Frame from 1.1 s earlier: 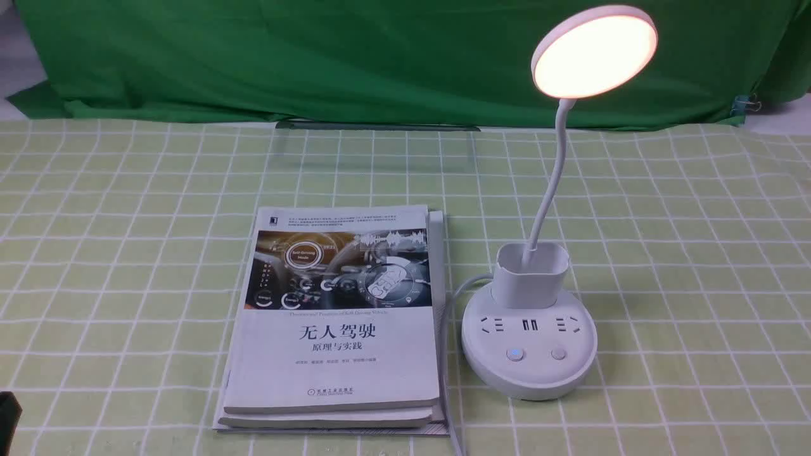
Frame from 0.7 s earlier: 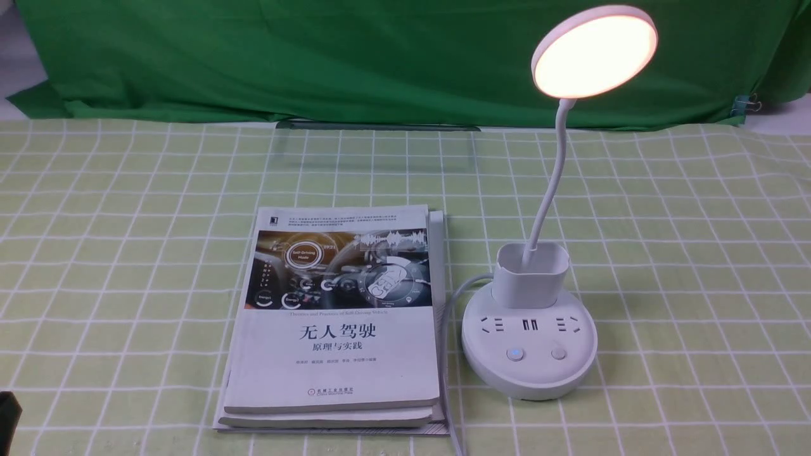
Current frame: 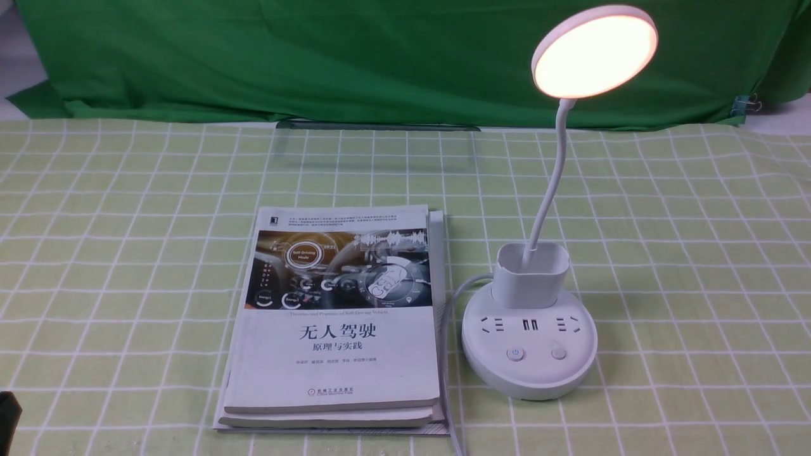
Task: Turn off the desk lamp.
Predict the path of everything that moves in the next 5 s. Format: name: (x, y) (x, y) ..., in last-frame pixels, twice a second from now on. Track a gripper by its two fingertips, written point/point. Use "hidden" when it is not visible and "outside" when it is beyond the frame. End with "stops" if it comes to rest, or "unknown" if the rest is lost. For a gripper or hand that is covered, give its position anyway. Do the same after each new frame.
robot's right gripper: outside outside outside outside (733, 335)/(737, 334) (583, 360)/(586, 359) (562, 349)/(564, 348) (554, 351)/(557, 350) (555, 346)/(558, 345) (554, 335)/(557, 334) (554, 345)/(557, 344)

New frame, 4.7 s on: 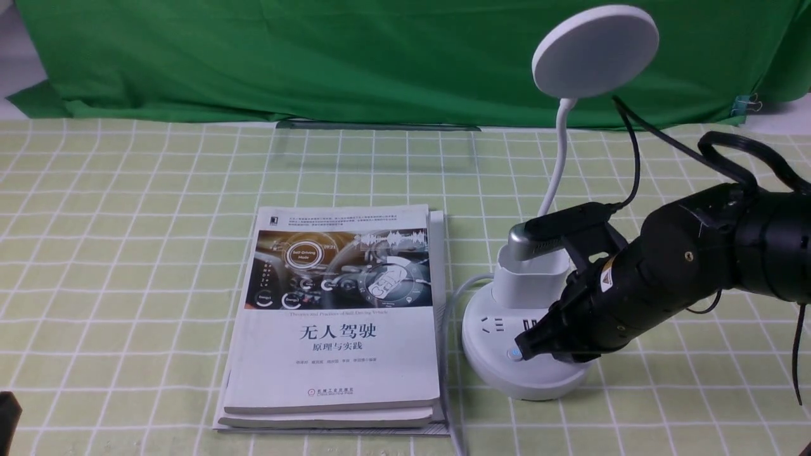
robot's right gripper: (553, 350)/(556, 349) (559, 319)/(562, 318) (554, 348)/(557, 347) (559, 342)/(561, 341) (609, 360)/(612, 358) (669, 330)/(672, 329) (796, 343)/(800, 342) outside outside stops

